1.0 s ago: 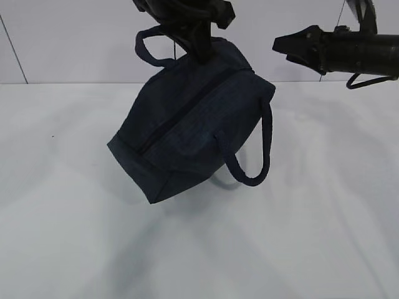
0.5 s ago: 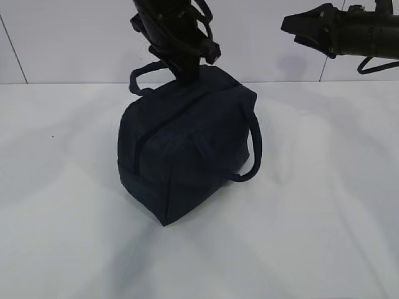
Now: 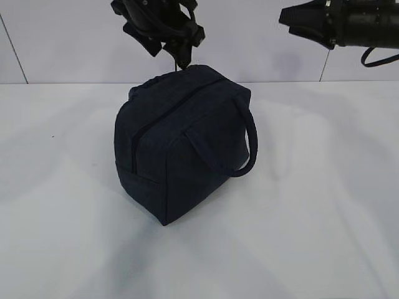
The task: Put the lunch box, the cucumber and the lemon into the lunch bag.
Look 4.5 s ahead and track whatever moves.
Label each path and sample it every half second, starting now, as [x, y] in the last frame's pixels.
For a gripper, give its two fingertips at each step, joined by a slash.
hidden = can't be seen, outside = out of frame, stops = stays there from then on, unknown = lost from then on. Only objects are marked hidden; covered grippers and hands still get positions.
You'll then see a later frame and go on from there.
robot's left gripper: [158, 50]/[183, 60] outside outside outside outside stops
robot's right gripper: [280, 13]/[287, 22] outside outside stops

